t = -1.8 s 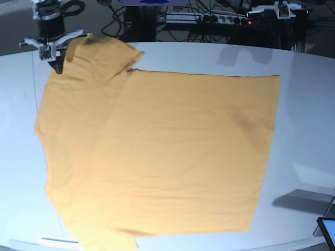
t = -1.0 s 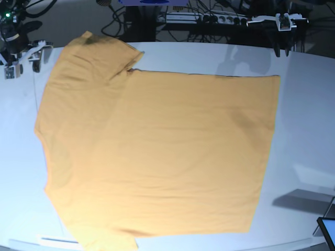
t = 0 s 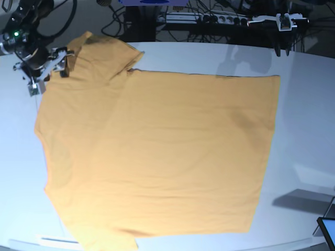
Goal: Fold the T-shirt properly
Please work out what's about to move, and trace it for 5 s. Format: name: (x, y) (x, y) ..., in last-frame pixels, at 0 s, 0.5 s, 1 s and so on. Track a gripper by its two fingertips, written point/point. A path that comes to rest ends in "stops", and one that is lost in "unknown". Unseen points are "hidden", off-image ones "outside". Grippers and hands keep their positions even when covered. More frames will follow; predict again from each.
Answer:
robot's left gripper: (286, 53)/(279, 53) (286, 48)/(278, 49) (286, 50)/(279, 51) (286, 50)/(279, 51) (286, 51)/(279, 52) (300, 53)/(290, 57) (291, 65)/(279, 70) (292, 65)/(282, 70) (284, 74)/(275, 78) (275, 80)/(265, 85) (255, 86)/(246, 89)
robot's right gripper: (65, 76)/(48, 79) (40, 78)/(25, 78) (56, 81)/(45, 80) (63, 85)/(52, 83) (70, 83)/(67, 83) (69, 81)/(69, 81) stops

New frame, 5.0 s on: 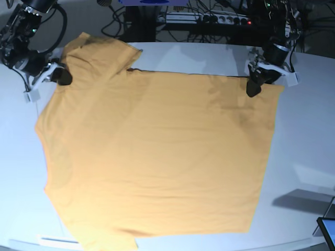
orange T-shirt: (150, 145) (150, 145) (150, 145) (150, 145) (150, 145) (150, 144) (151, 143) (153, 140) (159, 135) (164, 141) (168, 151)
robot's left gripper: (255, 86)/(246, 89) (259, 84)/(250, 88) (269, 80)/(261, 84) (276, 85)/(267, 89) (272, 87)/(263, 92) (257, 88)/(248, 92) (251, 87)/(251, 87) (260, 73)/(260, 73) (266, 70)/(265, 70) (273, 79)/(273, 79) (292, 91)/(292, 91)
robot's right gripper: (68, 81)/(68, 81) (68, 81)/(68, 81) (68, 81)/(68, 81) (68, 81)/(68, 81) (68, 81)/(68, 81) (68, 81)/(68, 81) (68, 81)/(68, 81) (65, 77)/(65, 77) (59, 89)/(59, 89) (63, 101)/(63, 102) (71, 121)/(71, 122)

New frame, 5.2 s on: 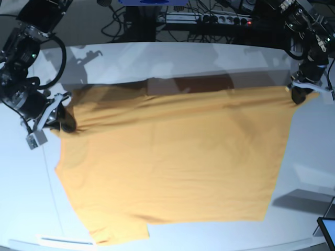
orange T-shirt: (170, 156) (171, 164) (171, 166) (170, 167) stops
robot's left gripper: (294, 99)/(294, 99) (301, 118)/(301, 118) (301, 122)/(301, 122) (299, 127)/(298, 128) (295, 140)/(295, 140) (291, 147)/(291, 147) (285, 151)/(285, 152) (284, 161)/(281, 164) (288, 157)/(279, 168) (297, 171)/(287, 183) (288, 175)/(279, 180)
robot's right gripper: (71, 127)/(70, 128) (81, 139)/(80, 139) (85, 141)/(85, 141) (83, 146)/(82, 146) (79, 149)/(78, 149) (79, 150)/(79, 150) (80, 155)/(80, 155) (96, 152)/(96, 152) (104, 161)/(90, 166) (86, 168)/(70, 173) (83, 172)/(68, 177)

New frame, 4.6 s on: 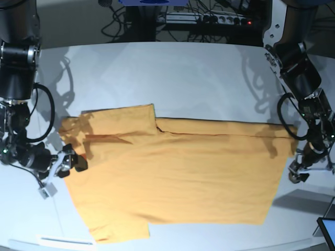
orange T-shirt: (169, 168) (169, 168) (169, 168) (169, 168) (169, 168) (169, 168) (170, 167) (170, 165) (167, 156) (165, 150) (165, 150)
robot's left gripper: (300, 169)/(290, 182) (281, 180)/(279, 181) (281, 153)/(281, 153) (281, 155)/(281, 155) (273, 163)/(273, 163) (272, 159)/(272, 159) (273, 148)/(273, 148) (273, 139)/(273, 139) (277, 120)/(277, 120) (281, 107)/(281, 107) (292, 136)/(292, 136)
robot's right gripper: (84, 168)/(69, 173) (84, 173)/(76, 177) (109, 156)/(108, 156) (111, 157)/(111, 157) (99, 170)/(99, 170) (101, 169)/(101, 169) (101, 156)/(101, 156) (97, 149)/(97, 149) (94, 132)/(94, 132) (95, 123)/(95, 123) (95, 123)/(95, 123)

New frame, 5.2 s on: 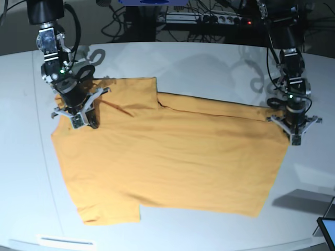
orange T-shirt: (165, 150) (165, 150) (166, 147) (163, 143) (160, 140) (160, 140) (160, 140) (160, 138) (160, 129) (161, 119) (162, 115)
robot's left gripper: (290, 139)/(290, 139) (277, 138)/(277, 138) (283, 122)/(283, 122) (285, 106)/(285, 106) (294, 103)/(294, 103) (280, 135)/(280, 135) (282, 135)/(282, 135) (281, 125)/(281, 125) (279, 110)/(279, 110) (285, 97)/(285, 97) (286, 95)/(286, 95)
robot's right gripper: (95, 123)/(95, 123) (95, 123)/(95, 124) (94, 120)/(94, 120) (90, 115)/(89, 115) (86, 113)/(86, 113) (86, 113)/(86, 113) (85, 114)/(85, 114) (85, 114)/(85, 114) (80, 102)/(80, 102) (81, 96)/(81, 96) (83, 89)/(83, 89)

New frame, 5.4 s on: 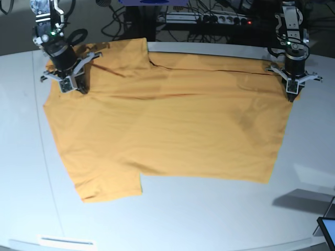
robot's left gripper: (290, 94)/(290, 94) (300, 102)/(300, 102) (304, 108)/(295, 106) (327, 134)/(309, 137) (324, 134)/(306, 138) (328, 131)/(309, 133) (327, 131)/(309, 133) (326, 125)/(307, 127) (326, 125)/(308, 127) (326, 122)/(308, 124) (326, 122)/(307, 124)
robot's right gripper: (84, 89)/(83, 89) (83, 94)/(82, 94) (87, 101)/(77, 105) (70, 138)/(55, 145) (43, 159)/(30, 164) (41, 155)/(28, 158) (57, 156)/(46, 156) (59, 163)/(48, 162) (53, 163)/(43, 162) (53, 157)/(43, 155) (66, 159)/(56, 157)

